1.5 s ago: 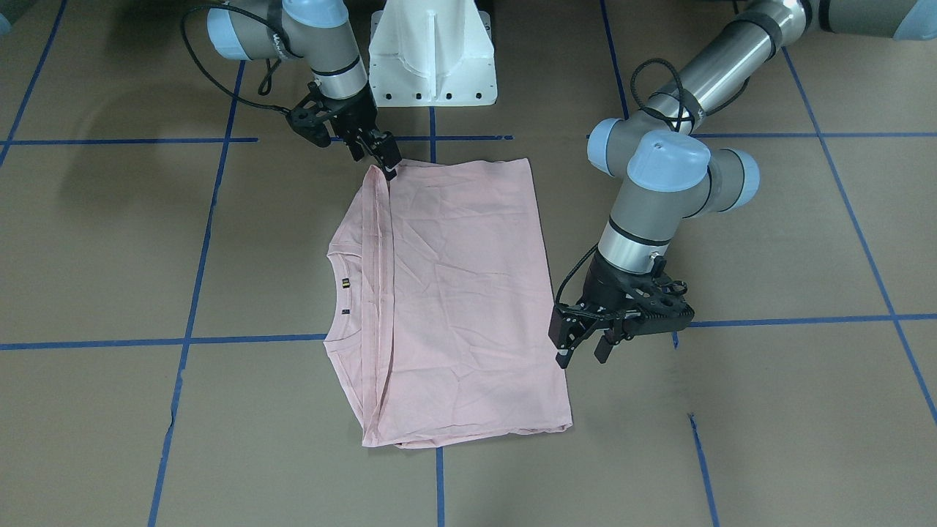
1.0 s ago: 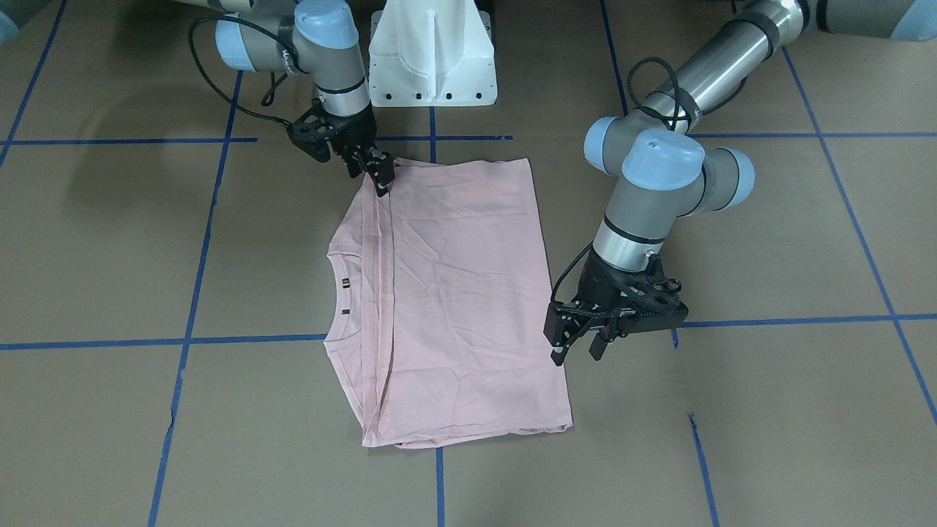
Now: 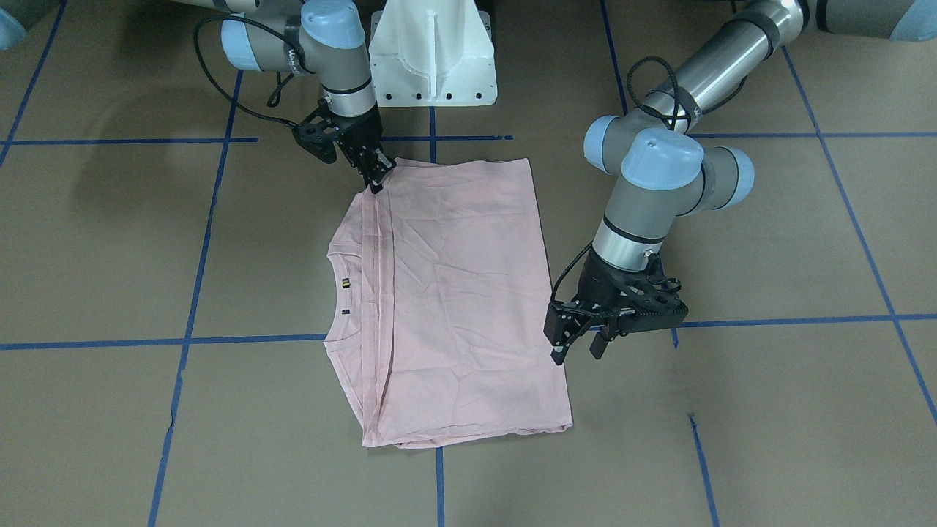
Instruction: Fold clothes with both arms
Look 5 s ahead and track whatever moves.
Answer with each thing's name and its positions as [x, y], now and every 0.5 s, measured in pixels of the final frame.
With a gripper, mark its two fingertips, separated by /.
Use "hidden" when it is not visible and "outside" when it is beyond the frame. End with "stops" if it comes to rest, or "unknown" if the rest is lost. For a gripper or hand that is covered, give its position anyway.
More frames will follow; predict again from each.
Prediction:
pink T-shirt: [448, 305] [442, 295] [435, 285] [430, 278] stops
robot's left gripper: [593, 357]/[557, 362] [589, 354]/[553, 359] [535, 286]/[501, 290] [528, 200]/[497, 204] [522, 161]/[494, 168] [515, 147]/[490, 156] [516, 147]/[492, 156] [521, 147]/[499, 155] [516, 146]/[500, 151] [511, 142]/[510, 143] [498, 111]/[498, 111]
robot's right gripper: [379, 194]/[374, 192] [376, 196]/[374, 196] [370, 176]/[369, 175] [365, 152]/[364, 152] [364, 151]/[363, 150] [365, 150]/[364, 150] [365, 150]/[364, 149] [367, 150]/[366, 149] [367, 150]/[366, 149] [366, 150]/[365, 149] [358, 132]/[357, 131]

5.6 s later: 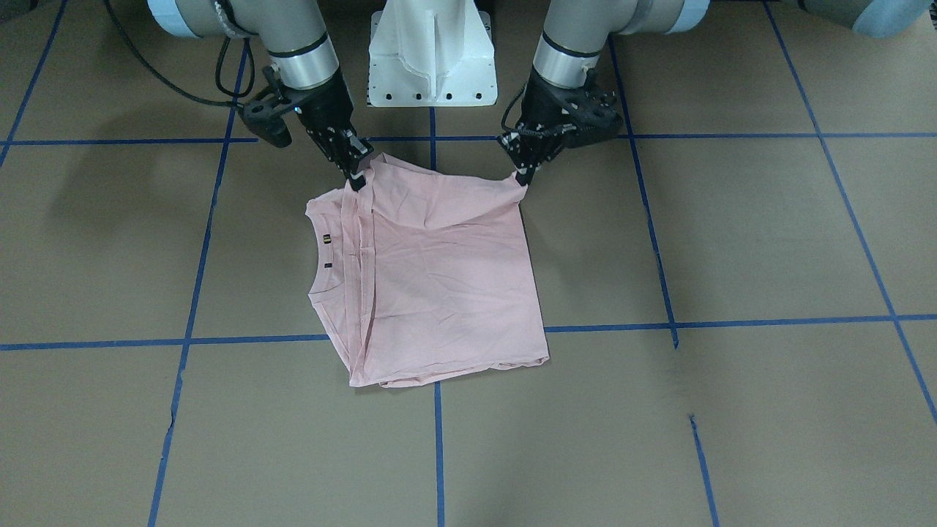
pink T-shirt: [430, 278] [432, 302] [434, 307] stops
robot's left gripper: [522, 185]/[521, 185] [534, 270]/[534, 271] [544, 301]/[544, 301] [554, 336]/[552, 337] [599, 362]/[557, 367] [624, 346]/[571, 346] [803, 330]/[744, 318] outside outside outside outside
robot's right gripper: [361, 192]/[360, 191] [368, 271]/[367, 270] [369, 309]/[368, 308] [372, 351]/[368, 347] [333, 431]/[303, 403] [268, 420]/[228, 388] [15, 412]/outside outside outside outside outside

